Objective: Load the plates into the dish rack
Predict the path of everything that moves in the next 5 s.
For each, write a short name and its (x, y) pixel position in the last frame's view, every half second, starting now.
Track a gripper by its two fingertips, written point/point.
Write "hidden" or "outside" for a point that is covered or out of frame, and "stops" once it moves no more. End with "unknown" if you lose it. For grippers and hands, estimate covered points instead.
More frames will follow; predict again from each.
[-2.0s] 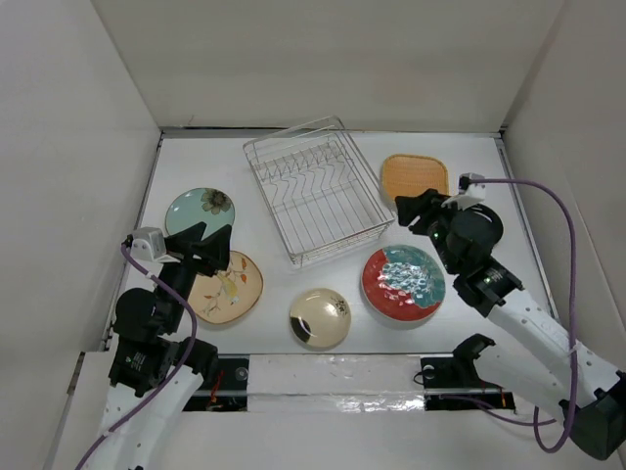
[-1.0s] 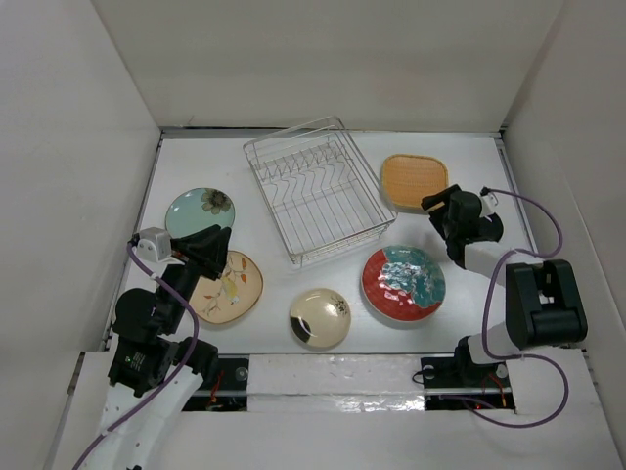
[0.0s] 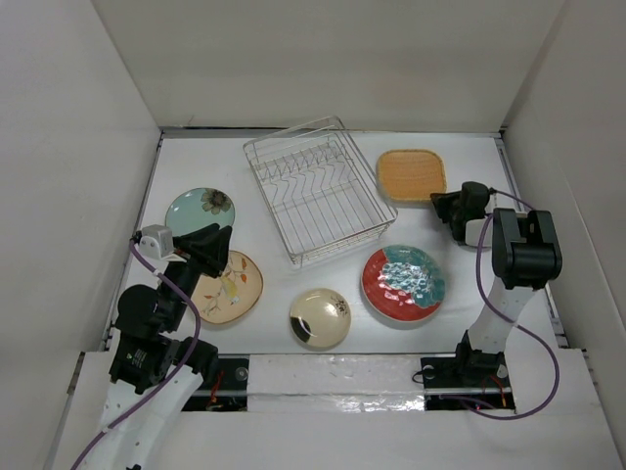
square orange woven plate: (412, 175) (422, 121) (380, 117) (355, 120) (340, 110) (343, 119) (343, 135) (346, 144) stops
robot's left gripper: (219, 223)/(229, 225) (219, 223)/(230, 224) (220, 223)/(230, 224) (220, 223)/(230, 224) (220, 223)/(230, 224) (221, 222)/(231, 224) (221, 222)/(231, 224) (221, 222)/(231, 224) (221, 225)/(223, 226) (212, 229)/(217, 231) (207, 232)/(212, 233)
robot's right gripper: (434, 195)/(434, 197) (451, 139)/(452, 140) (391, 92)/(393, 92) (364, 107)/(366, 106) (354, 95)/(356, 95) (354, 103)/(356, 103) (356, 125)/(358, 125) (357, 149)/(373, 148) (426, 184)/(426, 184) (427, 259)/(443, 275) (427, 259)/(443, 275)

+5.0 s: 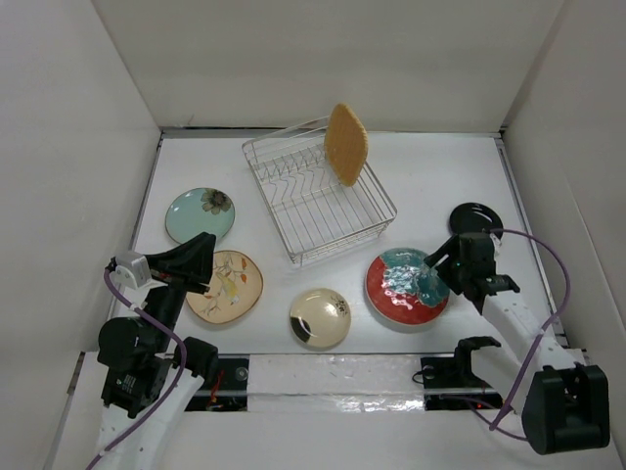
small black plate: (476, 225) (476, 225) (476, 225) (474, 222) (474, 174) (390, 111) hidden hidden hidden (331, 160) (331, 160)
robot's left gripper: (207, 232)/(212, 233) (207, 232)/(212, 233) (207, 231)/(213, 233) (207, 231)/(213, 233) (206, 231)/(212, 232) (209, 230)/(215, 231) (213, 229)/(218, 230) (215, 228)/(221, 229) (216, 227)/(221, 229) (216, 227)/(221, 229) (221, 226)/(223, 226)
robot's right gripper: (427, 259)/(443, 275) (482, 252)/(489, 270) (489, 243)/(492, 255) (487, 236)/(488, 241) (490, 226)/(490, 226) (420, 112)/(420, 112) (358, 115)/(358, 115) (353, 133)/(353, 133) (345, 152)/(345, 152) (339, 157)/(353, 154) (335, 247)/(336, 247)

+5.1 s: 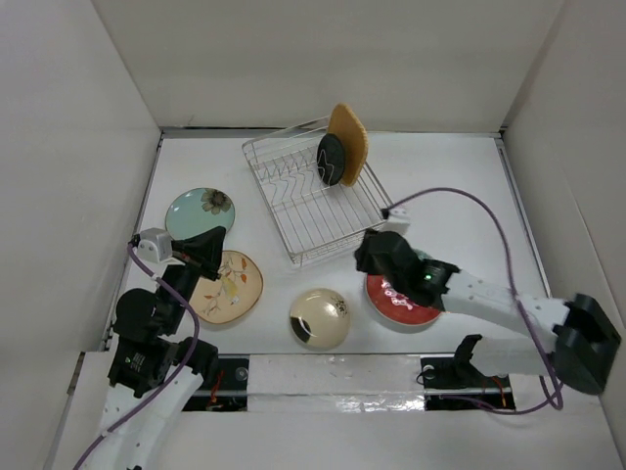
red and teal plate: (408, 287) (408, 287) (408, 287) (424, 264) (435, 252) (435, 252) (432, 247) (437, 241) (449, 200) (347, 131) (326, 126)
robot's right gripper: (355, 251)/(365, 251) (405, 269)/(417, 278) (351, 312)/(366, 312) (381, 290)/(396, 298) (424, 254)/(437, 267) (471, 256)/(479, 274) (456, 258)/(461, 272) (457, 254)/(457, 254) (491, 209)/(492, 210) (377, 117)/(377, 117) (346, 108)/(346, 108)

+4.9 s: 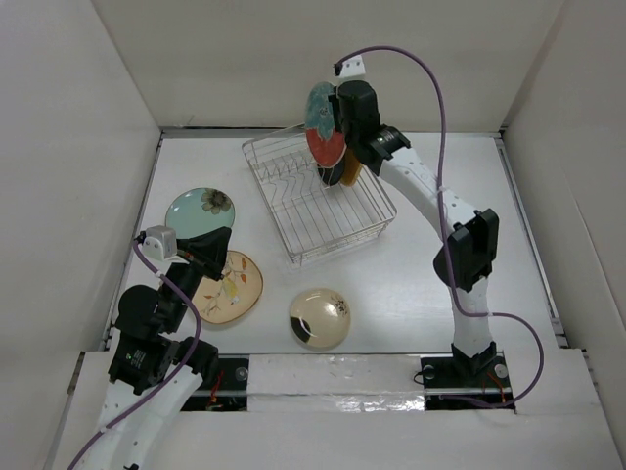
red and teal plate: (326, 125) (330, 129) (319, 153) stops
small cream plate with dark patch: (320, 318) (320, 318) (320, 318) (320, 318) (320, 318) (319, 318) (310, 295) (286, 182) (315, 143) (319, 143) (313, 158)
robot's right gripper: (346, 106)/(346, 106) (345, 111)/(346, 111) (328, 137)/(328, 137) (324, 133)/(348, 130) (358, 252)/(359, 252) (336, 294)/(346, 292) (334, 302)/(334, 302) (317, 168)/(317, 168) (320, 127)/(320, 127) (329, 131)/(329, 131) (321, 152)/(321, 152)

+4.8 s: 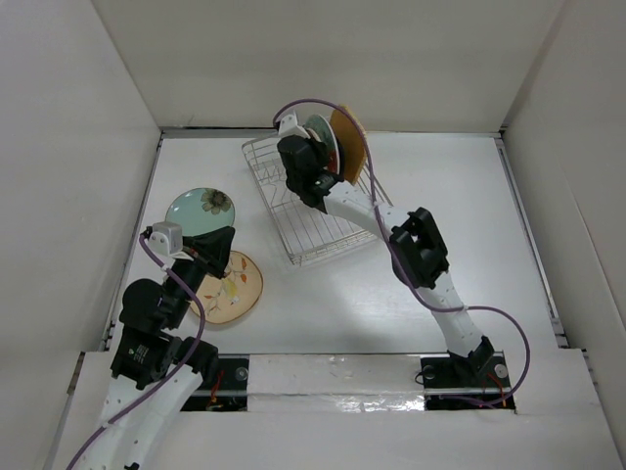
tan plate with bird design: (225, 287) (225, 287) (225, 287) (225, 287) (220, 287) (226, 295) (254, 290) (282, 190) (293, 140) (288, 151) (293, 162)
robot's right gripper: (324, 143)/(324, 143) (313, 162)/(321, 159) (302, 187)/(302, 187) (257, 305)/(279, 303) (240, 291)/(253, 296) (253, 297)/(253, 297) (286, 286)/(286, 286) (319, 155)/(319, 155) (314, 139)/(314, 139) (306, 149)/(306, 149) (307, 168)/(307, 168)

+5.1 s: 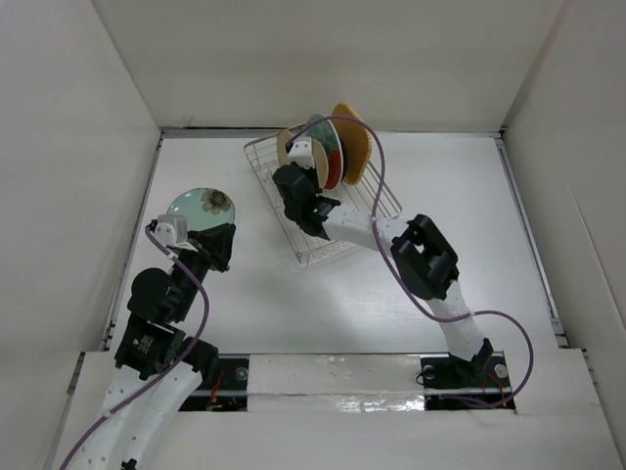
pale green plate with flower: (200, 216) (200, 216) (200, 216) (200, 216) (200, 216) (202, 211) (198, 215) (192, 208) (218, 198) (243, 195) (253, 194)
robot's left gripper: (230, 223)/(233, 224) (233, 216)/(238, 215) (221, 211)/(231, 202) (177, 239)/(182, 225) (185, 246)/(189, 233) (186, 242)/(188, 235) (186, 245)/(186, 242) (175, 235)/(175, 232) (191, 221)/(191, 219) (218, 218)/(218, 217) (226, 216)/(228, 212)
robot's right gripper: (307, 169)/(307, 169) (294, 166)/(323, 163) (336, 206)/(336, 205) (358, 222)/(365, 220) (360, 221)/(367, 219) (360, 221)/(367, 219) (360, 221)/(367, 219) (343, 227)/(356, 222) (292, 199)/(316, 192) (261, 200)/(282, 193) (272, 186)/(274, 185)

